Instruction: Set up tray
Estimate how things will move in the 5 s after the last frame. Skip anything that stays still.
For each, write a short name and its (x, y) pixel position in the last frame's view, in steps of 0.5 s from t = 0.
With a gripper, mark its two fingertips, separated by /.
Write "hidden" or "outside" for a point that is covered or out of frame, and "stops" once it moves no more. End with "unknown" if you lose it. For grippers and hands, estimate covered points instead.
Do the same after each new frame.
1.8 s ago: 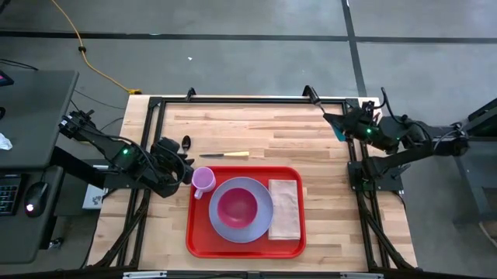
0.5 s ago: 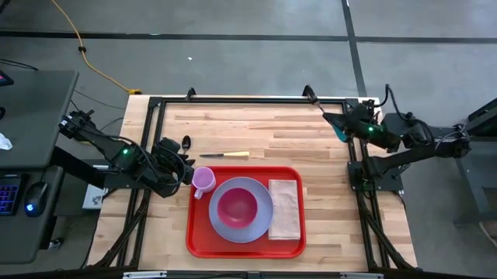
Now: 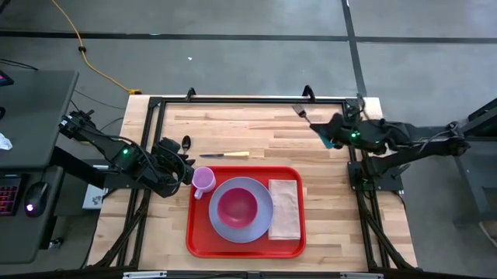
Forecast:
fork with teal handle: (313, 126) (297, 135) (283, 137) (274, 138) (286, 134) (293, 143) (304, 154) (299, 173) (292, 188) stops
robot's left gripper: (188, 155)/(195, 160) (188, 157)/(195, 162) (187, 159)/(194, 164) (185, 160)/(192, 166) (184, 163)/(191, 168) (184, 162)/(191, 167) (185, 163)/(192, 168) (186, 163)/(192, 168) (185, 163)/(192, 168) (188, 167)/(195, 172) (213, 164)/(217, 172)
robot's right gripper: (310, 125)/(310, 125) (295, 135)/(295, 135) (279, 139)/(279, 139) (270, 141)/(270, 141) (283, 133)/(283, 133) (289, 144)/(289, 144) (304, 156)/(304, 156) (297, 175)/(297, 175) (289, 191)/(289, 191) stops

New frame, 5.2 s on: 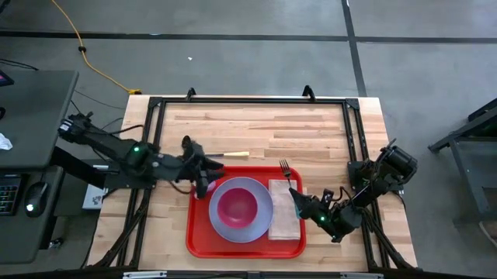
fork with teal handle: (291, 189) (292, 189) (288, 190) (283, 179) (281, 173) (279, 174) (278, 175) (277, 177) (276, 179) (273, 184) (273, 184)
robot's left gripper: (224, 165)/(227, 173) (258, 182)/(259, 189) (274, 187)/(277, 192) (274, 182)/(278, 187) (279, 174)/(282, 178) (278, 169)/(282, 172) (277, 161)/(282, 164) (280, 163)/(281, 164) (282, 166)/(282, 167) (280, 170)/(280, 171) (280, 170)/(280, 170)
robot's right gripper: (290, 190)/(290, 190) (291, 189)/(291, 189) (287, 191)/(287, 191) (283, 180)/(283, 180) (280, 174)/(280, 174) (278, 176)/(278, 176) (277, 178)/(277, 178) (277, 178)/(277, 178) (277, 179)/(277, 179) (273, 176)/(272, 175) (280, 192)/(278, 191)

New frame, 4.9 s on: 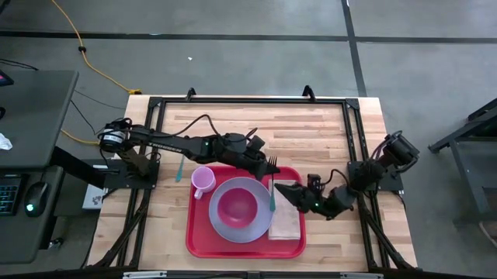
robot's left gripper: (280, 170)/(280, 170) (280, 171)/(281, 171) (278, 175)/(278, 175) (280, 174)/(280, 174) (280, 172)/(280, 172) (280, 170)/(281, 171) (280, 170)/(280, 170) (279, 171)/(280, 172) (279, 171)/(282, 174) (278, 174)/(281, 177) (275, 177)/(278, 181)
robot's right gripper: (277, 188)/(276, 187) (275, 201)/(274, 198) (274, 210)/(272, 207) (276, 206)/(276, 203) (272, 205)/(272, 202) (271, 202)/(271, 201) (271, 198)/(271, 198) stops

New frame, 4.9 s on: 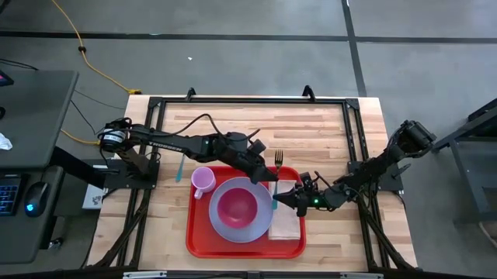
fork with teal handle: (277, 180) (280, 188) (283, 195) (286, 200) (288, 200) (287, 201) (287, 210) (287, 207) (287, 204) (284, 206) (283, 208)
robot's left gripper: (276, 177)/(278, 181) (275, 175)/(277, 179) (270, 178)/(272, 182) (260, 157)/(263, 162) (243, 147)/(244, 154) (225, 146)/(225, 153) (217, 154)/(218, 162) (217, 157)/(217, 165) stops
robot's right gripper: (273, 197)/(273, 197) (277, 201)/(277, 201) (283, 213)/(283, 213) (286, 219)/(286, 219) (289, 217)/(289, 217) (288, 219)/(288, 219) (290, 227)/(290, 227) (289, 224)/(289, 224) (289, 220)/(289, 220) (285, 223)/(285, 223) (285, 224)/(285, 224)

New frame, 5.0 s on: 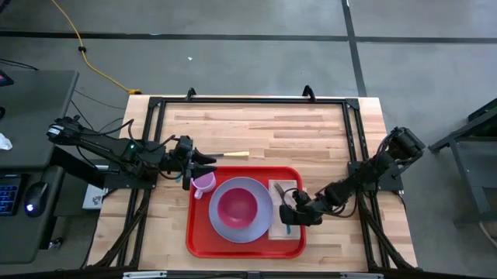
robot's left gripper: (217, 160)/(217, 168) (217, 160)/(217, 168) (216, 161)/(217, 169) (216, 162)/(217, 170) (216, 163)/(217, 171) (205, 164)/(203, 173) (187, 162)/(187, 169) (173, 140)/(178, 145) (166, 144)/(172, 148) stops
robot's right gripper: (285, 224)/(285, 224) (286, 225)/(286, 225) (285, 223)/(285, 223) (285, 224)/(289, 224) (283, 229)/(288, 229) (277, 229)/(281, 229) (280, 194)/(283, 193) (289, 162)/(293, 159) (299, 150)/(304, 146) (307, 156)/(311, 153) (313, 157)/(315, 154)

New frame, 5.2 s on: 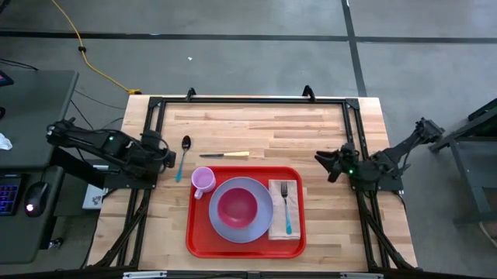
spoon with teal handle: (183, 158) (183, 158) (183, 158) (183, 158) (183, 158) (183, 158) (185, 157) (186, 154) (188, 146) (210, 119) (244, 113)
robot's left gripper: (167, 151)/(175, 153) (173, 156)/(181, 157) (179, 153)/(187, 155) (181, 152)/(189, 154) (178, 159)/(186, 160) (179, 157)/(186, 158) (184, 155)/(185, 155) (185, 152)/(185, 152) (189, 145)/(189, 145) (210, 117)/(210, 117) (245, 110)/(245, 110)

